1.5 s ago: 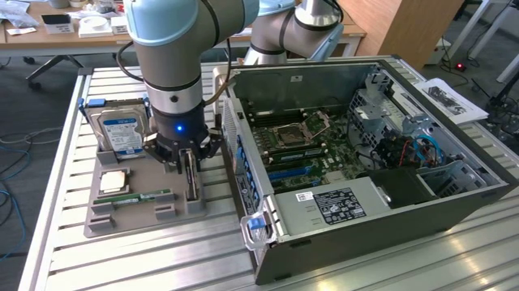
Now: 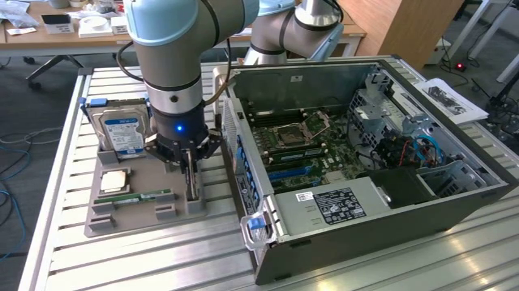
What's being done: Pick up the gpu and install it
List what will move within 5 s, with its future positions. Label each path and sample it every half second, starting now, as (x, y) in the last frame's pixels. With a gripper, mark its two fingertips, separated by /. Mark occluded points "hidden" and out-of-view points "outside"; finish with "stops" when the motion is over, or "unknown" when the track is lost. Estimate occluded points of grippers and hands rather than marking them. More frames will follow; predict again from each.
graphics card: (189, 168) (189, 168) (189, 168) (189, 168) (189, 168) (189, 168) (189, 167) (189, 164) (188, 161) (188, 156) (187, 150)
gripper: (195, 169)/(185, 170) (195, 169)/(186, 170) (195, 169)/(186, 170) (194, 169)/(186, 170) (194, 169)/(186, 170) (194, 169)/(186, 170) (194, 168)/(185, 169) (194, 166)/(185, 167) (194, 163)/(185, 164) (193, 158)/(184, 160) (192, 153)/(183, 154)

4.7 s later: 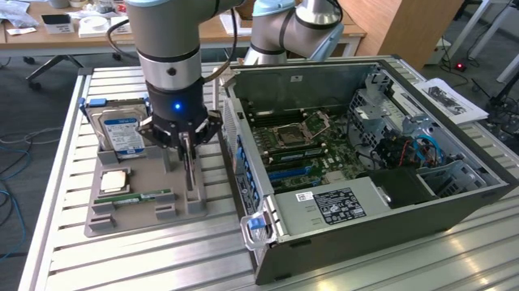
graphics card: (187, 154) (186, 147) (185, 139) (184, 132) (183, 127) (183, 123) (182, 120) (182, 116) (181, 112) (181, 108) (181, 106)
gripper: (193, 156)/(183, 158) (192, 150)/(182, 151) (191, 142)/(181, 143) (190, 135)/(180, 136) (190, 130)/(179, 131) (189, 126)/(179, 127) (189, 124)/(178, 125) (189, 120)/(178, 121) (188, 116)/(177, 117) (188, 113)/(177, 114) (187, 110)/(176, 111)

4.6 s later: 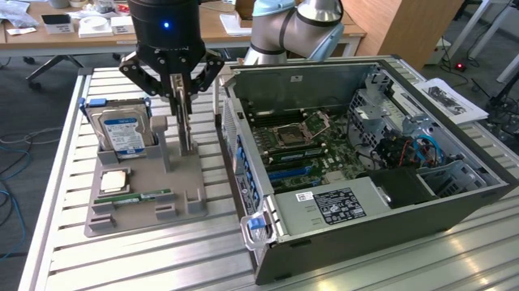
graphics card: (181, 107) (181, 105) (180, 102) (180, 98) (179, 93) (179, 91) (179, 89) stops
gripper: (188, 112)/(177, 113) (187, 110)/(176, 111) (187, 107)/(176, 108) (186, 102)/(175, 103) (186, 97)/(174, 98) (185, 92)/(173, 93) stops

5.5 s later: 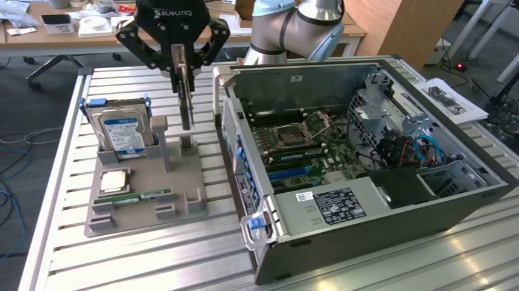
graphics card: (183, 86) (188, 86) (192, 85) (195, 85) (200, 85) (205, 84) (211, 84) (216, 84) (220, 84) (224, 83) (228, 83)
gripper: (190, 89)/(178, 90) (193, 89)/(181, 90) (197, 89)/(185, 90) (201, 88)/(189, 89) (205, 88)/(194, 89) (210, 88)/(198, 88) (215, 87)/(203, 88) (219, 87)/(208, 88) (223, 86)/(212, 87) (227, 86)/(216, 87) (231, 86)/(220, 86)

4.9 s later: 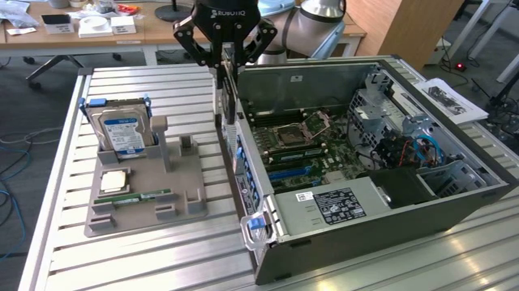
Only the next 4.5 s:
graphics card: (227, 83) (232, 83) (237, 83) (242, 82) (247, 82) (253, 82) (259, 82) (264, 82) (271, 81) (275, 81)
gripper: (230, 86)/(220, 87) (234, 85)/(224, 86) (239, 85)/(228, 86) (244, 84)/(233, 85) (249, 84)/(238, 85) (255, 84)/(244, 84) (260, 83)/(250, 84) (266, 83)/(256, 83) (272, 82)/(262, 83) (278, 81)/(268, 82)

